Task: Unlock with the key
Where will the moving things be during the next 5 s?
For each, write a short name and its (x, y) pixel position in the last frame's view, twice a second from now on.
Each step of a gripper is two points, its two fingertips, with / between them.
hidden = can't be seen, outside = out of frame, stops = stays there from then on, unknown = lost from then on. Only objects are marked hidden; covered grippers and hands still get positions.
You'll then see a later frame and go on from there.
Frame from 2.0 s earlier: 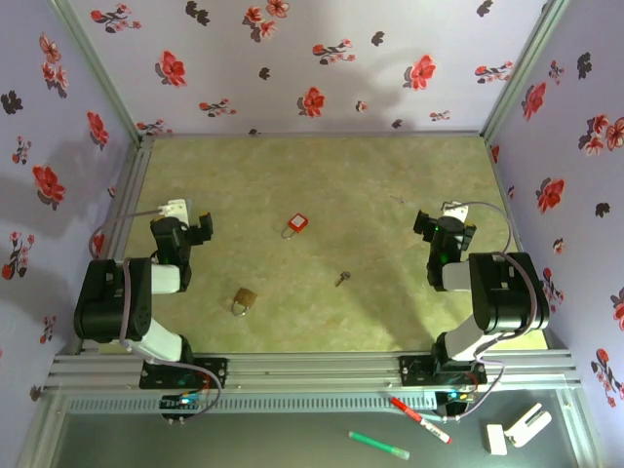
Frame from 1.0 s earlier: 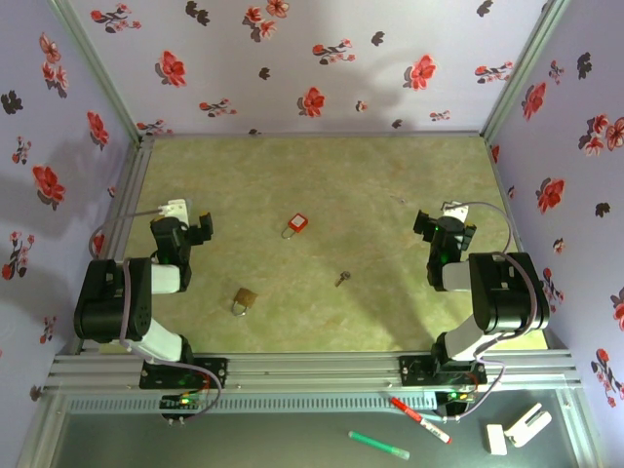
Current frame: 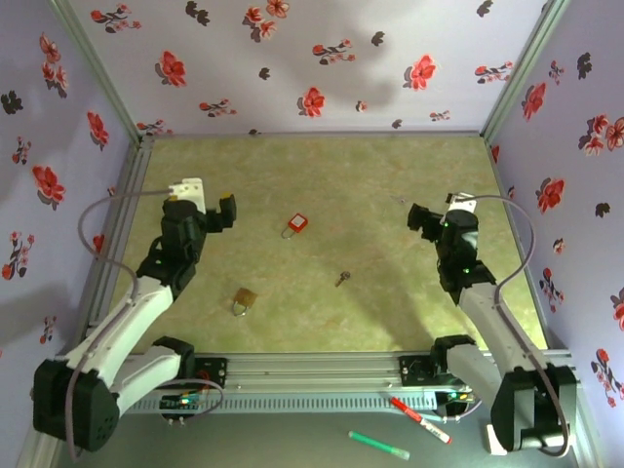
robot's left gripper: (187, 197)/(225, 195) (243, 251)/(272, 242) (246, 269)/(275, 259) (245, 270)/(274, 260) (248, 273)/(277, 264) (250, 272)/(279, 264) (250, 275)/(278, 266) (249, 276)/(277, 268) (249, 277)/(277, 269) (249, 277)/(277, 269) (264, 276)/(291, 268)
robot's right gripper: (420, 206)/(455, 216) (346, 279)/(370, 273) (337, 276)/(352, 271) (342, 277)/(350, 274) (343, 275)/(347, 273) (342, 272)/(352, 268) (340, 279)/(351, 277) (339, 274)/(349, 271) (343, 270)/(348, 268) (345, 269)/(345, 269) (349, 266)/(349, 266)

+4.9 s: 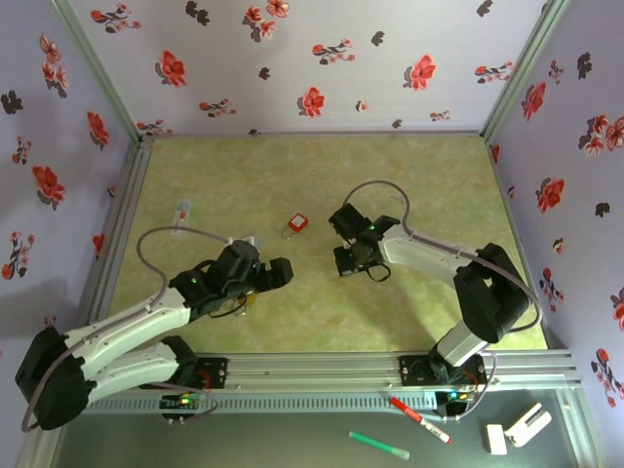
dark metal key with ring: hidden hidden (319, 249) (317, 253) (314, 254) (308, 245) (302, 236) (302, 234) hidden hidden hidden
robot's left gripper: (261, 276)/(289, 268) (287, 269)/(307, 255) (312, 262)/(317, 235) (318, 250)/(317, 226) (309, 243)/(308, 233) (308, 240)/(308, 240) (302, 214)/(302, 214) (307, 216)/(307, 216) (308, 215)/(308, 215) (309, 216)/(309, 216) (295, 221)/(305, 210)
robot's right gripper: (349, 265)/(349, 265) (345, 256)/(345, 256) (326, 240)/(326, 240) (319, 247)/(319, 247) (322, 249)/(322, 249) (321, 251)/(321, 251) (307, 242)/(318, 246) (305, 234)/(308, 238) (304, 233)/(305, 235) (307, 236)/(307, 236) (313, 237)/(313, 237)

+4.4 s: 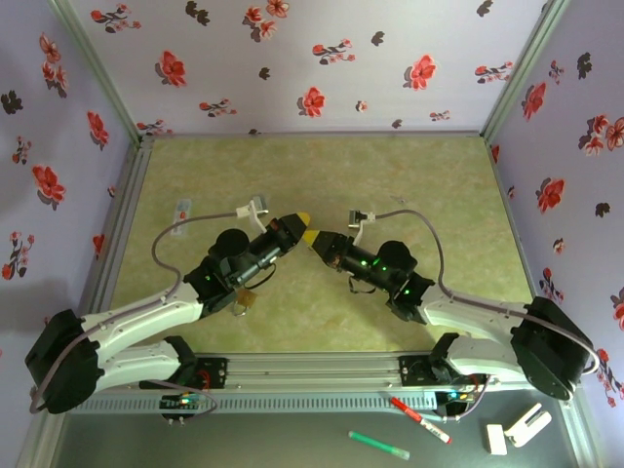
red padlock: hidden hidden hidden hidden (295, 225) (293, 223) (294, 232) (304, 248) (317, 264) (323, 273) (321, 273)
dark metal key with ring: hidden hidden hidden (344, 249) (346, 256) (347, 259) (355, 265) (355, 270) (345, 271) (339, 272) (339, 276)
robot's left gripper: (308, 216)/(308, 216) (303, 220)/(310, 214) (249, 205)/(274, 192) (274, 221)/(299, 234) (282, 220)/(302, 235) (285, 223)/(300, 233) (288, 227)/(297, 232) (303, 242)/(309, 253) (316, 257)/(317, 272) (322, 267)/(322, 282) (321, 268)/(322, 283)
robot's right gripper: (306, 235)/(306, 235) (310, 236)/(310, 236) (330, 246)/(330, 246) (350, 252)/(350, 253) (350, 258)/(350, 258) (350, 260)/(350, 260) (355, 267)/(356, 267) (367, 269)/(368, 269) (350, 273)/(350, 273) (345, 272)/(345, 272) (345, 276)/(346, 276)

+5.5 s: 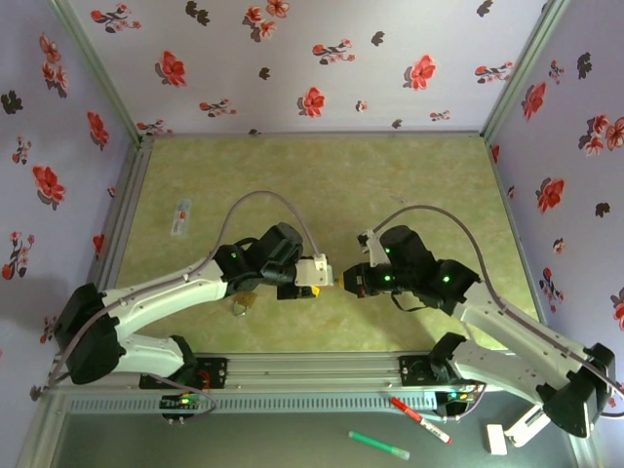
red padlock: (320, 277) (321, 282) (319, 286) (316, 291) (315, 291) (314, 292) (315, 293) hidden (316, 295) (316, 281) (317, 269)
robot's left gripper: (318, 273)/(318, 287) (315, 276)/(316, 290) (312, 279)/(314, 292) (309, 286)/(311, 299) (307, 290)/(309, 303) (308, 289)/(312, 302) (308, 289)/(312, 301) (309, 295)/(310, 309) (309, 291)/(311, 306) (309, 275)/(312, 288) (311, 259)/(314, 270)
robot's right gripper: (342, 281)/(342, 281) (338, 283)/(338, 283) (334, 284)/(334, 284) (330, 290)/(331, 290) (328, 292)/(328, 292) (330, 288)/(331, 287) (328, 284)/(329, 284) (325, 296)/(325, 295) (323, 293)/(324, 293) (325, 283)/(326, 283) (327, 271)/(328, 272)

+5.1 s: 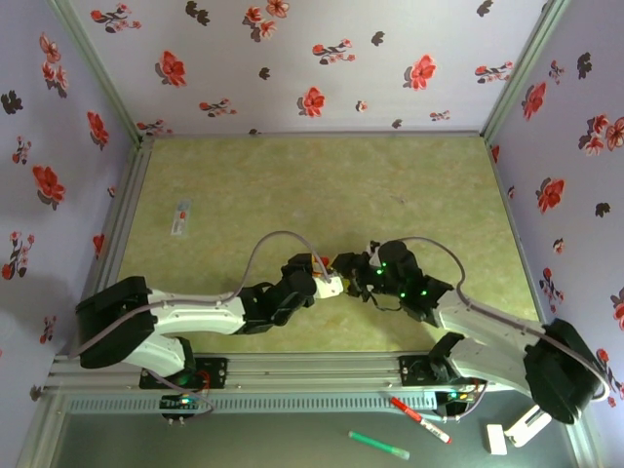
red padlock: (318, 266) (316, 237) (317, 232) hidden hidden hidden (331, 294) hidden hidden hidden (325, 280)
dark metal key with ring: (332, 269) hidden hidden hidden hidden hidden (349, 293) hidden hidden hidden (339, 293)
robot's left gripper: (312, 256)/(316, 268) (306, 234)/(317, 242) (312, 230)/(324, 233) (310, 241)/(320, 248) (332, 270)/(340, 280) (326, 288)/(333, 305) (296, 265)/(320, 295) (205, 241)/(243, 253) (200, 249)/(239, 260) stops
robot's right gripper: (329, 266)/(332, 275) (372, 244)/(386, 264) (343, 257)/(359, 266) (357, 257)/(373, 265) (378, 267)/(394, 275) (378, 272)/(398, 282) (367, 267)/(396, 275) (326, 305)/(347, 278) (332, 315)/(340, 284) (335, 313)/(340, 290) (334, 303)/(339, 293)

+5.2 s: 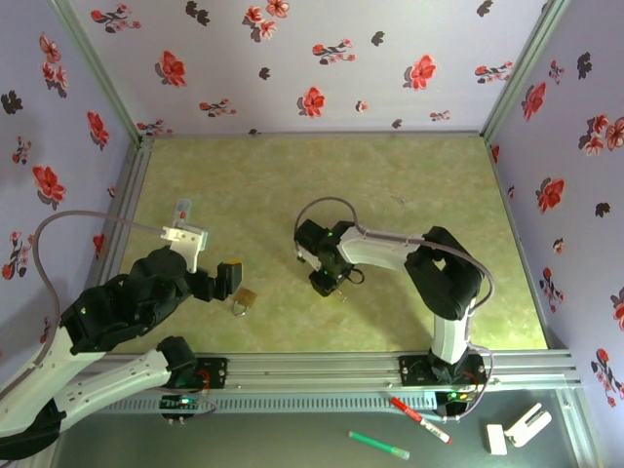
dark metal key with ring: (339, 293) (328, 289) stops
robot's left gripper: (198, 250)/(237, 261) (196, 249)/(235, 260) (196, 246)/(235, 257) (236, 230)/(273, 245) (245, 234)/(281, 249) (243, 236)/(279, 250) (245, 237)/(280, 251) (244, 237)/(280, 251) (244, 237)/(280, 251) (260, 236)/(295, 244) (289, 240)/(313, 231)
robot's right gripper: (326, 289)/(334, 281) (320, 275)/(332, 275) (309, 261)/(334, 262) (392, 205)/(412, 213) (396, 200)/(410, 204) (399, 203)/(411, 206) (398, 201)/(409, 204) (403, 204)/(407, 205) (406, 206)/(406, 206) (387, 223)/(387, 223) (362, 232)/(362, 232)

